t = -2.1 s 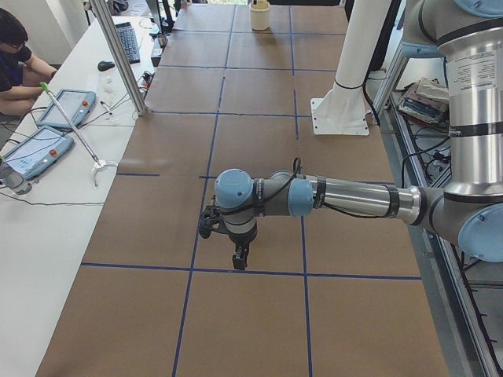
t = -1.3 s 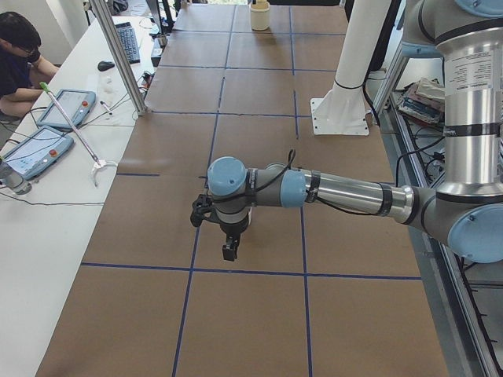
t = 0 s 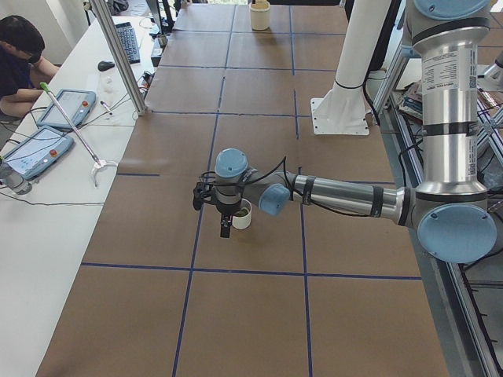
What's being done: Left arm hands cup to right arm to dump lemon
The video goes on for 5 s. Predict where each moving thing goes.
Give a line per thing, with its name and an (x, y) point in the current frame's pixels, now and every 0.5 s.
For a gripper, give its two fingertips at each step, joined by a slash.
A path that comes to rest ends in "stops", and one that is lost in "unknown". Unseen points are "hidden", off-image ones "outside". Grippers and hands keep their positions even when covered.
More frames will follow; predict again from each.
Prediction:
white mug: (240, 215) (239, 216) (239, 216) (236, 208) (230, 193) (223, 177) (216, 151) (213, 129) (220, 116) (226, 105) (230, 96)
robot's left gripper: (225, 235)/(228, 213) (232, 232)/(235, 210) (238, 230)/(241, 209) (243, 222)/(243, 217) (242, 208)/(242, 207) (226, 180)/(226, 180) (213, 151)/(213, 150) (216, 130)/(216, 129) (227, 116)/(227, 116) (229, 107)/(228, 107) (234, 96)/(233, 95)
robot's right gripper: (255, 5)/outside (255, 6)/outside (255, 6)/outside (255, 6)/outside (253, 5)/outside (243, 6)/outside (229, 20)/(220, 13) (225, 36)/(214, 31) (229, 60)/(216, 55) (242, 79)/(228, 73) (246, 85)/(233, 78)

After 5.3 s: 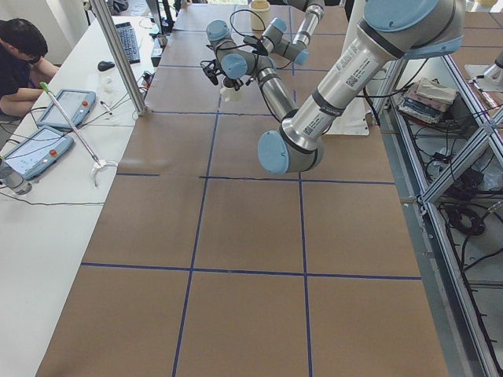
white mug: (233, 90) (235, 85) (237, 84) (239, 88) (239, 89) (228, 76) (221, 59) (226, 35) (241, 19) (253, 7) (259, 3)
robot's left gripper: (237, 91)/(237, 90) (242, 85)/(241, 85) (244, 81)/(243, 80) (246, 80)/(240, 73) (238, 95)/(229, 80) (227, 132)/(224, 116) (219, 161)/(224, 144) (220, 172)/(226, 156) stops
robot's right gripper: (246, 85)/(233, 77) (245, 84)/(232, 77) (245, 84)/(232, 77) (245, 85)/(234, 79) (245, 85)/(233, 79) (233, 76)/(224, 70) (221, 58)/(215, 51) (226, 30)/(222, 23) (243, 10)/(241, 4) (255, 3)/(253, 1) outside/(260, 1)

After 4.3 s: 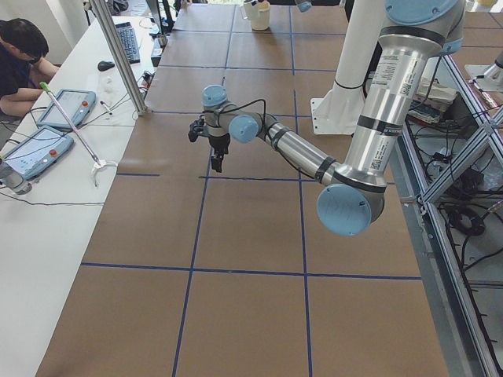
white mug: (251, 9) (258, 4) (259, 2) (259, 1) hidden hidden hidden hidden hidden hidden hidden
robot's right gripper: (251, 6)/(249, 2) outside/(259, 1) outside/(260, 0) outside outside outside outside outside stops

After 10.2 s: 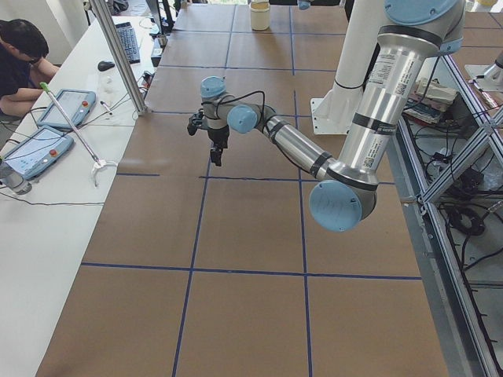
white mug: (259, 1) (252, 0) (244, 1) (233, 3) (226, 23) (220, 45) (221, 65) (229, 79) (230, 85) (231, 90) (231, 92)
robot's left gripper: (219, 166)/(225, 149) (219, 166)/(225, 149) (219, 166)/(225, 149) (219, 162)/(225, 146) (217, 156)/(224, 140) (215, 150)/(221, 135) (212, 139)/(216, 123) (215, 118)/(216, 102) (225, 106)/(225, 91) (230, 103)/(228, 89) (231, 102)/(229, 90)
robot's right gripper: outside outside outside outside (225, 8)/(219, 2) (217, 35)/(210, 28) (224, 68)/(217, 61) (234, 85)/(227, 77) (236, 92)/(229, 82) stops

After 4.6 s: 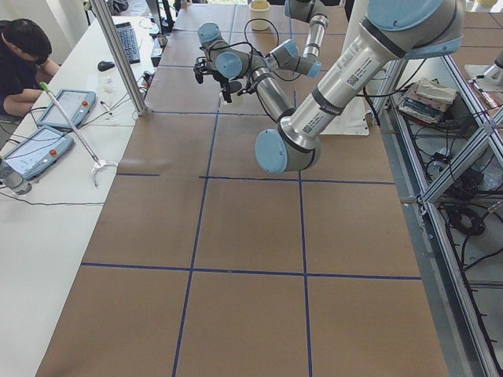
white mug: (231, 92) (232, 92) (232, 93) (233, 94) (234, 95) (235, 96) (235, 96) (227, 101) (218, 107) (213, 119) (215, 143)
robot's left gripper: (230, 103)/(228, 90) (231, 102)/(230, 90) (233, 102)/(231, 92) (233, 102)/(232, 93) (234, 103)/(233, 95) (234, 103)/(233, 98) (234, 101)/(233, 100) (233, 103)/(233, 102) (226, 109)/(226, 108) (205, 121)/(205, 120) (194, 146)/(194, 145)

